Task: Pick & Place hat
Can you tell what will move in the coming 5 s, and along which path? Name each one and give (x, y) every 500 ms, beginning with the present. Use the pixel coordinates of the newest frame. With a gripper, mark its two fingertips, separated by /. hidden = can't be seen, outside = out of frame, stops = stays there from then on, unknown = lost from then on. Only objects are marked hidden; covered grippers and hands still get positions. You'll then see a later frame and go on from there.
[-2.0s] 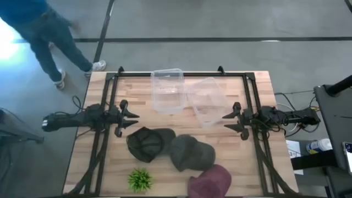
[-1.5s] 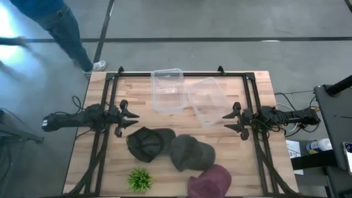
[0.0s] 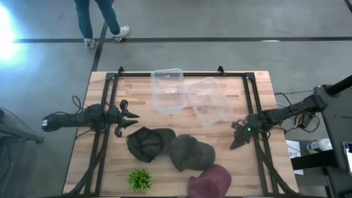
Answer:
maroon cap: (209, 184) (209, 184) (211, 183) (216, 183) (220, 182) (216, 133) (221, 94) (217, 96) (207, 97) (214, 87) (213, 85)
clear plastic bin: (209, 102) (209, 102) (209, 102) (209, 102) (209, 102) (209, 102) (209, 102) (209, 102) (209, 100) (212, 90) (213, 87)
robot's right gripper: (231, 150)/(232, 150) (231, 162)/(231, 158) (224, 173)/(225, 168) (217, 181)/(217, 176) (224, 175)/(224, 175) (232, 133)/(232, 133) (239, 91)/(239, 91) (227, 99)/(227, 99) (210, 97)/(210, 97) (218, 84)/(218, 84) (218, 81)/(221, 81)

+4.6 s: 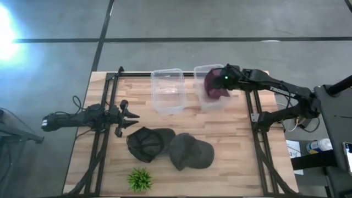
dark gray cap: (190, 152) (190, 152) (190, 152) (190, 152) (189, 152) (185, 151) (182, 140) (185, 97) (179, 83) (170, 90) (169, 92)
robot's right gripper: (222, 83)/(222, 83) (215, 80)/(220, 80) (214, 127)/(219, 125) (214, 149)/(219, 150) (211, 157)/(216, 157) (199, 151)/(202, 152) (195, 143)/(195, 143) (206, 92)/(206, 92) (188, 83)/(188, 83) (171, 84)/(173, 82) (183, 116)/(181, 107)

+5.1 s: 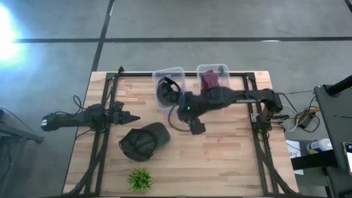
black cap: (144, 142) (144, 142) (144, 142) (144, 142) (144, 142) (144, 142) (144, 142) (150, 133) (162, 113) (170, 92) (181, 77)
robot's left gripper: (140, 118)/(139, 118) (140, 118)/(139, 118) (140, 118)/(139, 118) (140, 116)/(139, 116) (142, 118)/(143, 120) (148, 122)/(151, 127) (152, 126)/(154, 131) (151, 125)/(151, 125) (148, 79)/(148, 79) (154, 72)/(154, 72) (171, 71)/(171, 71)
robot's right gripper: (184, 122)/(181, 113) (172, 146)/(168, 139) (161, 152)/(157, 145) (162, 150)/(159, 143) (183, 135)/(181, 128) (190, 132)/(189, 124) (191, 131)/(191, 123) (193, 124)/(193, 116) (197, 108)/(200, 100) (208, 92)/(213, 85) (215, 92)/(220, 85)

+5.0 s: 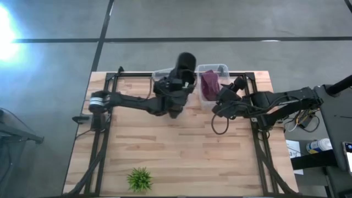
black cap: (181, 77) (178, 76) (174, 81) (174, 86) (173, 87) (168, 85) stops
robot's left gripper: (171, 71)/(171, 71) (170, 71)/(170, 71) (164, 79)/(165, 79) (162, 81)/(168, 82) (161, 81)/(167, 84) (158, 94)/(163, 99) (143, 90)/(148, 93) (154, 105)/(154, 109) (146, 115)/(142, 121) (143, 118)/(141, 123) (139, 114)/(137, 119)
robot's right gripper: (215, 92)/(220, 85) (221, 89)/(227, 82) (219, 89)/(224, 83) (213, 92)/(219, 86) (210, 94)/(215, 88) (186, 79)/(190, 75) (187, 93)/(191, 88) (208, 116)/(210, 110) (222, 124)/(219, 118) (221, 122)/(219, 116) (218, 128)/(217, 121)

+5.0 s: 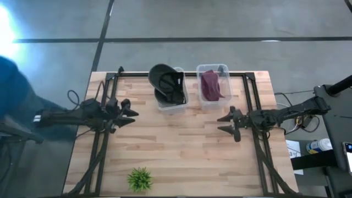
robot's left gripper: (139, 114)/(137, 119) (140, 115)/(137, 120) (140, 117)/(137, 123) (137, 121)/(135, 127) (138, 116)/(137, 123) stops
robot's right gripper: (218, 128)/(217, 121) (218, 126)/(217, 119) (218, 126)/(217, 119) (218, 126)/(217, 119) (218, 126)/(217, 119) (218, 126)/(217, 119) (218, 126)/(217, 119) (226, 127)/(223, 119) (226, 128)/(224, 121) stops

